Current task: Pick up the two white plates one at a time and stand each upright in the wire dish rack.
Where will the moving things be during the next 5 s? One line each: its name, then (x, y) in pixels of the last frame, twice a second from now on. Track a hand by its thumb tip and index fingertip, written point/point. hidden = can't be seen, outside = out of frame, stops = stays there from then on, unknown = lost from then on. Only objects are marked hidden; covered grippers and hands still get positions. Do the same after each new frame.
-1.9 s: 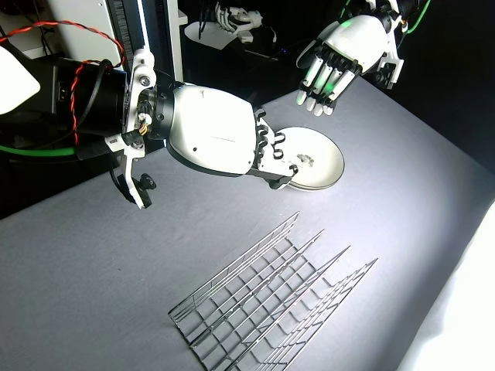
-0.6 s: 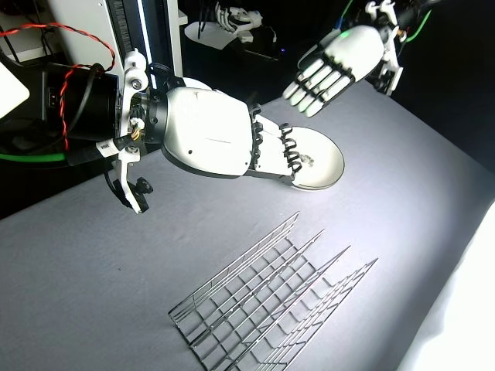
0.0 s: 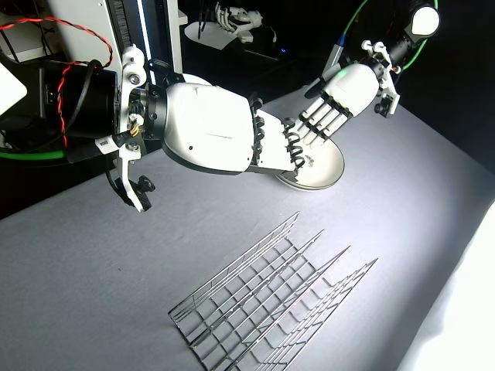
white plate: (306, 158) (306, 158) (306, 158) (305, 158) (304, 158) (297, 160) (295, 160) (300, 159) stops
left robot hand: (231, 107)/(298, 138) (231, 104)/(300, 130) (226, 101)/(293, 114) (226, 108)/(291, 110) (228, 121)/(295, 119) (228, 153)/(294, 123) (224, 161)/(291, 129) (217, 164)/(288, 133) (222, 158)/(295, 128) (227, 164)/(295, 128) (229, 162)/(297, 122)
right robot hand: (306, 96)/(291, 135) (316, 107)/(300, 147) (320, 109)/(306, 144) (319, 109)/(305, 145) (317, 111)/(303, 145) (306, 116)/(291, 149) (303, 117)/(288, 150) (312, 115)/(295, 150) (324, 111)/(309, 146) (323, 109)/(306, 145) (319, 111)/(305, 146)

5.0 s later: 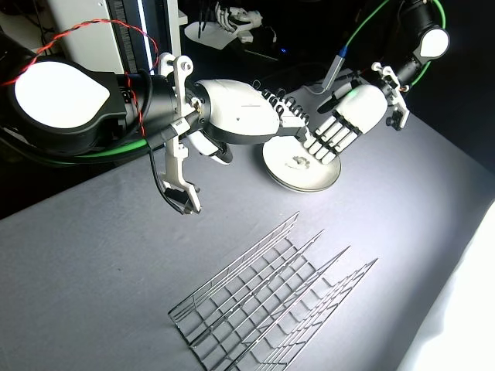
white plate: (302, 160) (293, 165) (292, 166) (292, 166) (292, 166) (292, 166) (293, 166) (294, 165) (295, 162) (297, 157) (309, 151)
left robot hand: (229, 162)/(297, 122) (231, 162)/(294, 124) (218, 171)/(277, 134) (224, 173)/(278, 143) (240, 191)/(287, 158) (261, 196)/(299, 158) (268, 187)/(305, 156) (274, 178)/(305, 153) (277, 170)/(305, 148) (280, 162)/(310, 139) (294, 152)/(326, 127)
right robot hand: (319, 111)/(305, 146) (306, 124)/(292, 160) (304, 126)/(291, 162) (305, 126)/(291, 162) (305, 126)/(291, 162) (305, 126)/(291, 162) (306, 127)/(292, 162) (307, 127)/(294, 162) (320, 120)/(314, 156) (348, 102)/(354, 143) (366, 91)/(379, 133)

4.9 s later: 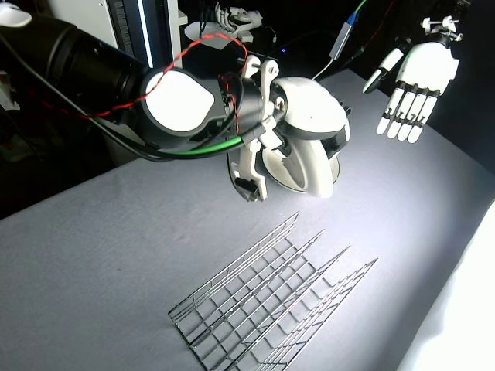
white plate: (307, 152) (319, 148) (329, 145) (339, 150) (343, 174) (337, 205) (319, 244) (284, 278) (265, 293) (257, 300) (256, 301)
left robot hand: (291, 155)/(323, 129) (305, 140)/(337, 119) (317, 128)/(351, 113) (327, 131)/(365, 125) (331, 151)/(367, 153) (325, 180)/(359, 190) (308, 217)/(342, 237) (275, 252)/(307, 271) (258, 263)/(290, 285) (258, 256)/(307, 285) (274, 204)/(347, 228)
right robot hand: (365, 91)/(379, 132) (370, 90)/(382, 135) (373, 89)/(381, 137) (363, 89)/(368, 137) (346, 94)/(350, 138) (332, 98)/(335, 141) (323, 101)/(324, 143) (319, 104)/(319, 145) (317, 106)/(319, 148) stops

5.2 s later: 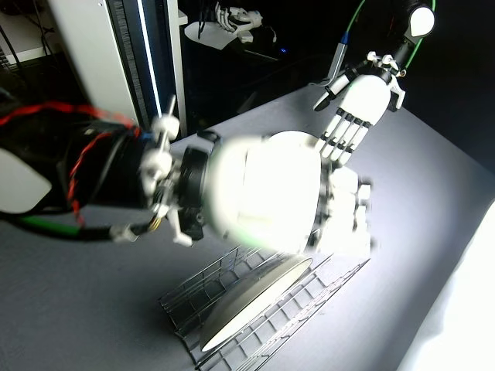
white plate: (301, 162) (307, 161) (310, 158) (311, 158) (311, 158) (311, 158) (311, 158) (309, 156) (304, 153) (299, 150) (300, 138)
left robot hand: (283, 175)/(364, 193) (261, 158)/(347, 132) (250, 168)/(325, 127) (260, 172)/(319, 137) (267, 173)/(315, 143) (276, 171)/(317, 145) (282, 172)/(318, 148) (285, 170)/(317, 148) (284, 161)/(313, 142) (283, 152)/(309, 137) (286, 137)/(316, 119)
right robot hand: (315, 109)/(316, 150) (313, 110)/(317, 151) (312, 111)/(317, 151) (312, 112)/(317, 151) (312, 112)/(317, 151) (312, 112)/(317, 151) (312, 112)/(317, 151) (314, 111)/(320, 150) (319, 110)/(326, 150) (324, 108)/(332, 149) (334, 106)/(342, 148)

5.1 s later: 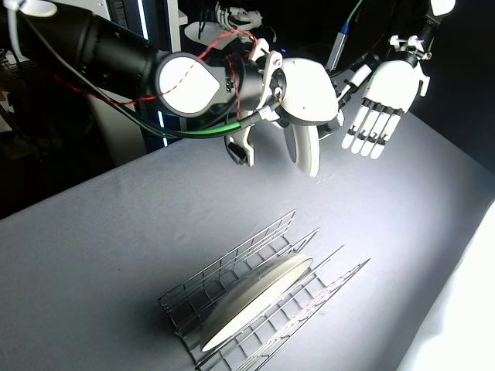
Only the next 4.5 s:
white plate: (256, 301) (256, 301) (256, 301) (256, 301) (254, 303) (246, 307) (236, 313) stops
white plate: (301, 134) (312, 120) (319, 138) (315, 182) (296, 213) (279, 231) (268, 237) stops
left robot hand: (288, 133)/(319, 114) (300, 104)/(333, 92) (304, 116)/(343, 115) (303, 157)/(339, 166) (286, 188)/(321, 201) (269, 208)/(304, 219) (258, 214)/(292, 221) (252, 203)/(314, 209) (246, 165)/(323, 153) (240, 127)/(331, 97)

